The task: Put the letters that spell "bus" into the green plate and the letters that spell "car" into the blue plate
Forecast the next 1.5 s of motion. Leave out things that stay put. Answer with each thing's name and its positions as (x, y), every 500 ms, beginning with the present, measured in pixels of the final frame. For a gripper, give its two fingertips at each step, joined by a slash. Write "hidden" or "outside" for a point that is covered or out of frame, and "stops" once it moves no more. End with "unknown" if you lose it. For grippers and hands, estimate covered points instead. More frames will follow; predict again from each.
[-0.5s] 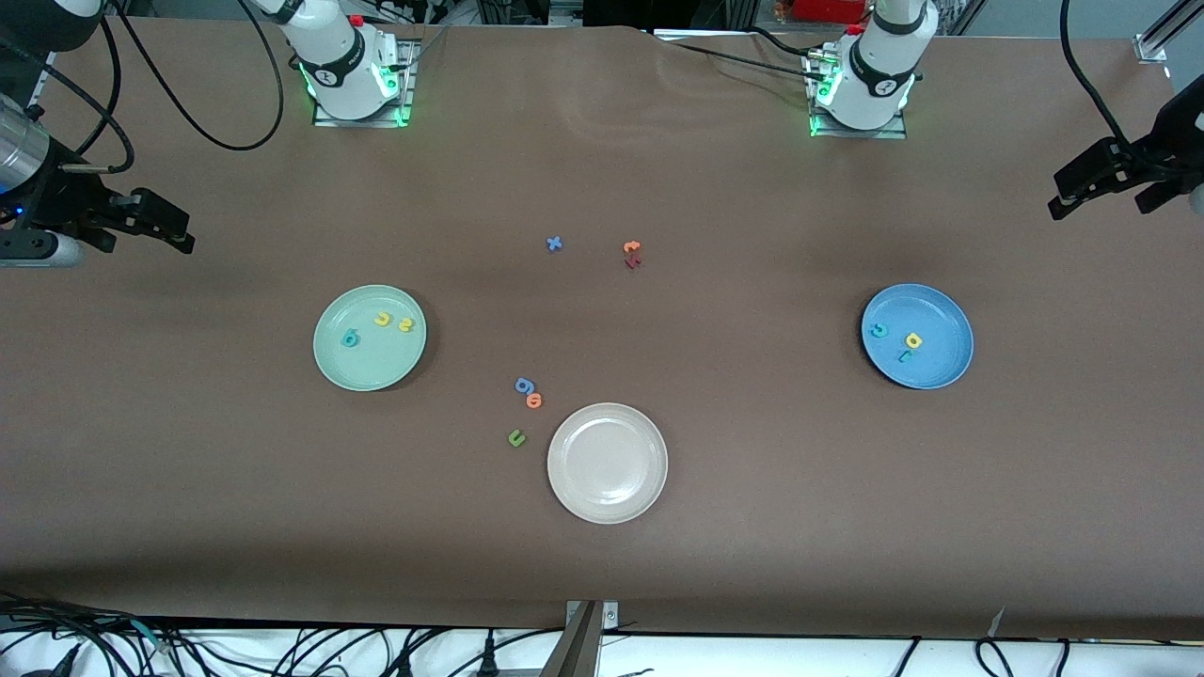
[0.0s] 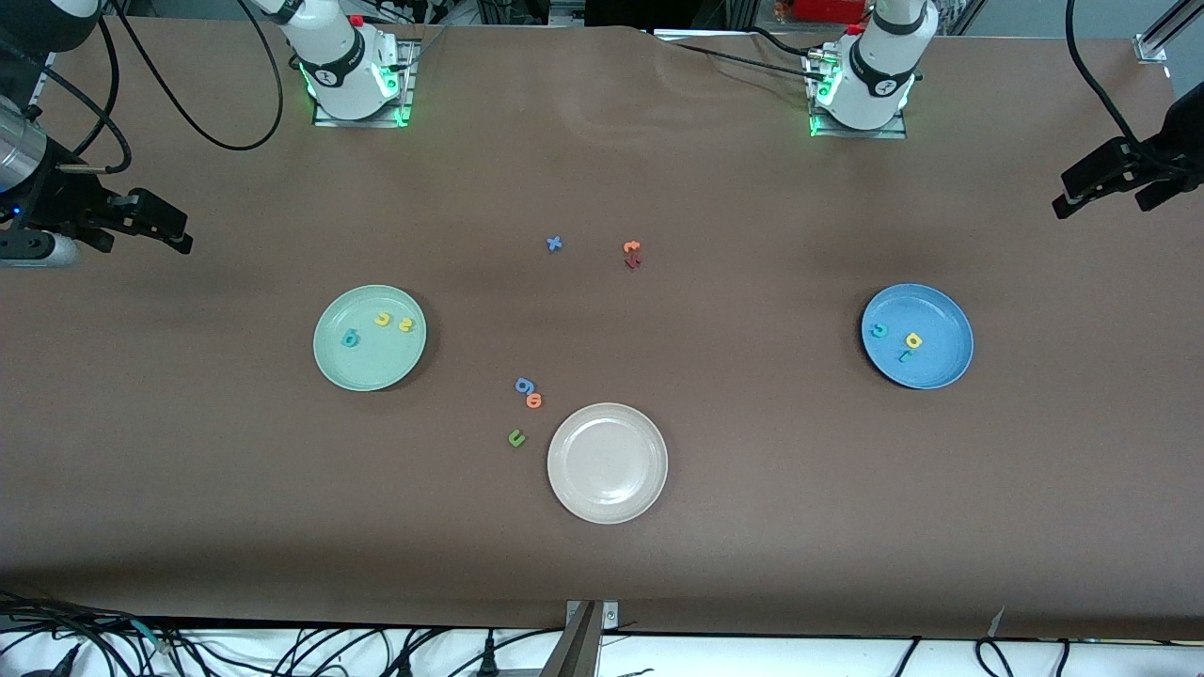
robot's right gripper: (113, 246)/(186, 248) (112, 246)/(185, 248) (103, 251)/(177, 253) (87, 251)/(159, 256)

